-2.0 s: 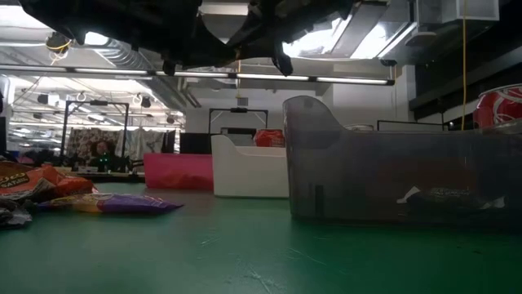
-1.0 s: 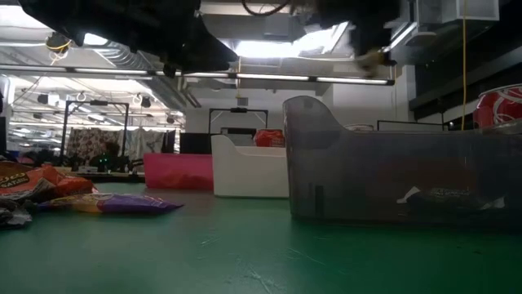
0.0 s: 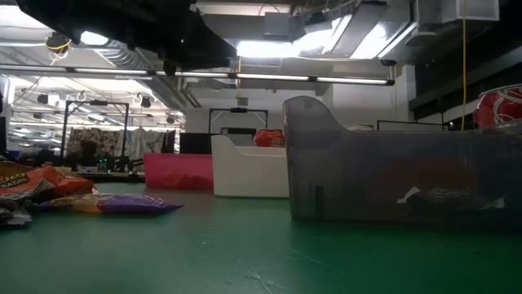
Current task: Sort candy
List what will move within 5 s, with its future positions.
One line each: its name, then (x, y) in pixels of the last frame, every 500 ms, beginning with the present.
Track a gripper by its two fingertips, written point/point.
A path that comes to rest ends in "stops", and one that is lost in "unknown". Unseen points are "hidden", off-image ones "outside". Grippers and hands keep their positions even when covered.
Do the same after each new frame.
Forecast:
small red candy: hidden hidden hidden hidden hidden hidden hidden hidden hidden (172, 94) (228, 82)
robot's left gripper: (231, 61)/(236, 52) (223, 38)/(224, 25) (165, 66)/(161, 47) (25, 152)/(33, 139) outside outside/(5, 177) outside/(6, 196) (6, 195)/(17, 194) (56, 168)/(64, 166) (184, 97)/(189, 90) (244, 72)/(248, 66)
robot's right gripper: outside outside outside outside outside outside outside outside outside outside (428, 37)/(421, 37)

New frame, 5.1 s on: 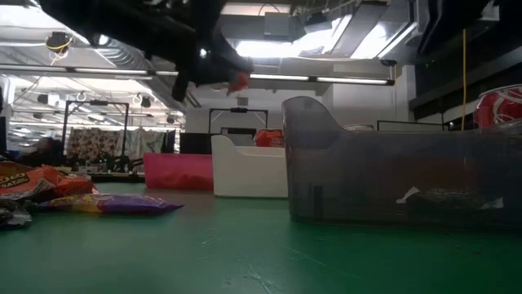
small red candy: (237, 82) (246, 124) hidden hidden hidden hidden hidden hidden hidden hidden hidden
small yellow candy: hidden hidden hidden hidden hidden hidden hidden (393, 131) (333, 94) (270, 85) (233, 108)
robot's left gripper: (249, 77)/(252, 71) (252, 122)/(259, 116) (249, 129)/(262, 119) (249, 129)/(262, 119) (249, 129)/(262, 119) (249, 128)/(262, 118) (250, 97)/(261, 85) (232, 73)/(241, 62) (210, 55)/(216, 41) (200, 52)/(203, 36) (173, 71)/(173, 52)
robot's right gripper: (427, 54)/(422, 53) (429, 104)/(428, 104) (412, 124)/(413, 129) (424, 160)/(426, 164) (421, 184)/(423, 185) (424, 193)/(425, 193) (424, 179)/(424, 179) (388, 132)/(388, 132) (332, 87)/(332, 88) (263, 70)/(263, 70) (217, 94)/(217, 94)

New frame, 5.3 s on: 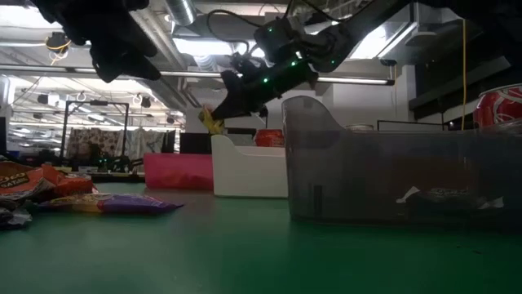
purple and yellow candy packet: (110, 203) (110, 203) (110, 203) (110, 203) (108, 202) (122, 175) (186, 108) (264, 57) (294, 54) (310, 83) (327, 108)
small yellow candy: (211, 122) (211, 132) (207, 143) hidden hidden hidden hidden hidden hidden hidden hidden
robot's left gripper: (157, 75)/(152, 54) (146, 93)/(137, 75) (150, 137)/(137, 126) (150, 183)/(129, 180) (136, 212)/(117, 214) (134, 201)/(134, 201) (215, 94)/(215, 94) (281, 58)/(281, 58) (295, 41)/(295, 41) (316, 76)/(316, 76) (325, 106)/(325, 106)
robot's right gripper: (214, 111)/(214, 112) (217, 116)/(218, 116) (214, 115)/(221, 117) (235, 78)/(240, 81) (289, 42)/(292, 46) (350, 40)/(349, 46) (380, 51)/(378, 57) (396, 52)/(395, 58) (413, 90)/(413, 93) (413, 91)/(414, 94) (421, 94)/(422, 96)

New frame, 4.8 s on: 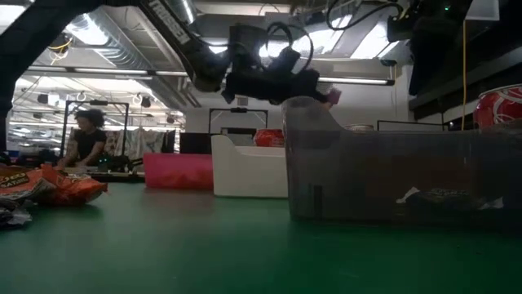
purple and yellow candy packet: (326, 101) (328, 112) hidden hidden hidden hidden hidden hidden hidden hidden hidden
robot's left gripper: (326, 97)/(326, 97) (322, 110)/(326, 110) (321, 115)/(326, 115) (323, 112)/(328, 111) (324, 112)/(329, 111) (326, 111)/(332, 110) (327, 110)/(333, 109) (321, 91)/(326, 89) (295, 78)/(299, 75) (270, 64)/(273, 60) (246, 65)/(248, 56)
robot's right gripper: (414, 92)/(415, 94) (424, 95)/(426, 97) (426, 98)/(430, 99) (447, 151)/(449, 150) (458, 182)/(461, 181) (464, 194)/(468, 190) (469, 201)/(470, 200) (465, 181)/(465, 181) (421, 140)/(421, 140) (330, 106)/(330, 106) (318, 133)/(318, 133)

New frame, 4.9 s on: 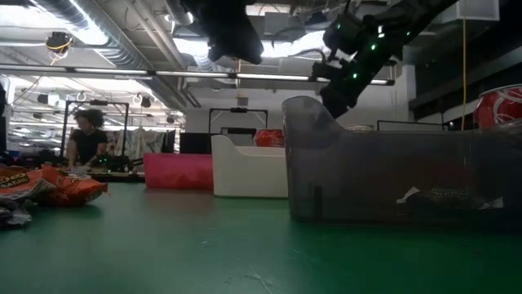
orange candy packet: (69, 189) (69, 189) (69, 189) (69, 189) (69, 189) (70, 189) (71, 190) (95, 185) (178, 150) (261, 116) (278, 128)
robot's left gripper: (261, 61)/(263, 53) (188, 75)/(192, 66) (153, 69)/(156, 57) (128, 106)/(129, 91) (107, 170)/(94, 170) (85, 204)/(57, 214) (83, 209)/(68, 214) (98, 207)/(92, 209) (198, 158)/(198, 157) (279, 115)/(282, 114) (284, 118)/(287, 118)
robot's right gripper: (317, 125)/(317, 125) (317, 143)/(317, 143) (314, 142)/(316, 141) (313, 143)/(317, 141) (314, 142)/(318, 140) (317, 114)/(321, 113) (331, 98)/(334, 100) (340, 87)/(339, 90) (365, 88)/(360, 88) (384, 79)/(379, 80) (393, 94)/(387, 95)

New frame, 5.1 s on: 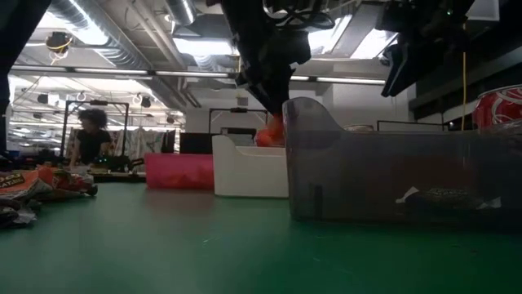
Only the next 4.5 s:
robot's left gripper: (282, 119)/(287, 119) (277, 118)/(286, 117) (230, 79)/(237, 76) (174, 64)/(181, 60) (95, 120)/(102, 119) (52, 177)/(58, 175) (33, 197)/(35, 197) (32, 198)/(34, 198) (66, 151)/(66, 150) (204, 61)/(204, 59)

